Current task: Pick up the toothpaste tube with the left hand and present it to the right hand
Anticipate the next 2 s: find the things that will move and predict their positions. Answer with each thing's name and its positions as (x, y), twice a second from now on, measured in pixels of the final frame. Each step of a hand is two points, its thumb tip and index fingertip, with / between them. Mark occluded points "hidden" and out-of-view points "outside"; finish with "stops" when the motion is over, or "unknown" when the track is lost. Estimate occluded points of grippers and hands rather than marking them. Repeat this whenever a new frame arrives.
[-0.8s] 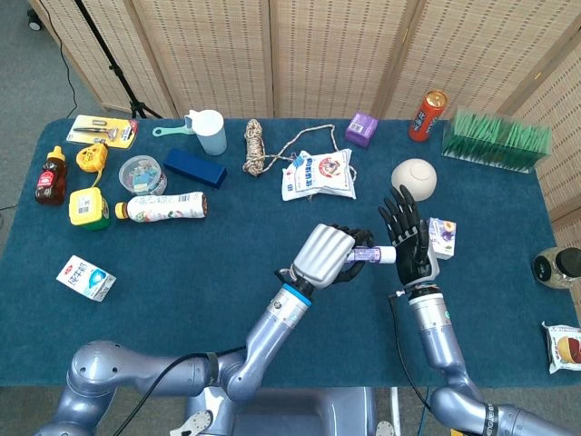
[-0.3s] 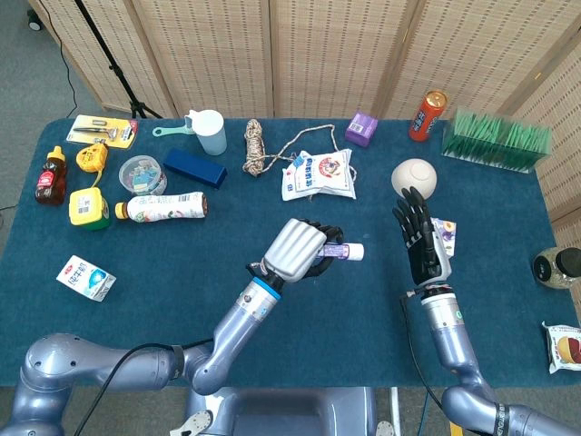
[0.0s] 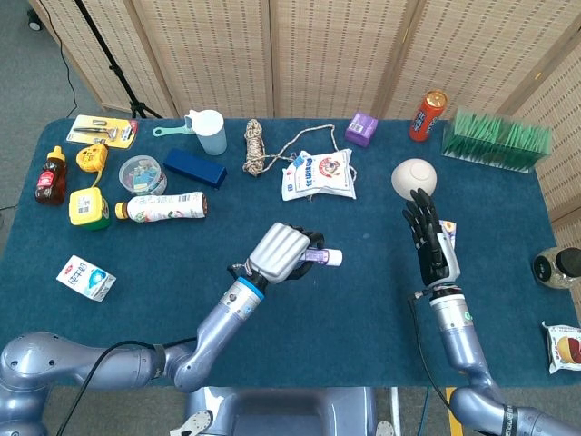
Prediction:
purple toothpaste tube: (306, 254) (291, 264) (295, 281) stops
left robot hand: (311, 263)/(320, 247) (297, 272)/(307, 258) (277, 260)/(299, 227) (202, 248)/(212, 235) (126, 259)/(134, 253)
right robot hand: (431, 226)/(420, 189) (440, 227)/(434, 189) (447, 228)/(442, 189) (412, 260)/(447, 197) (430, 282)/(448, 217)

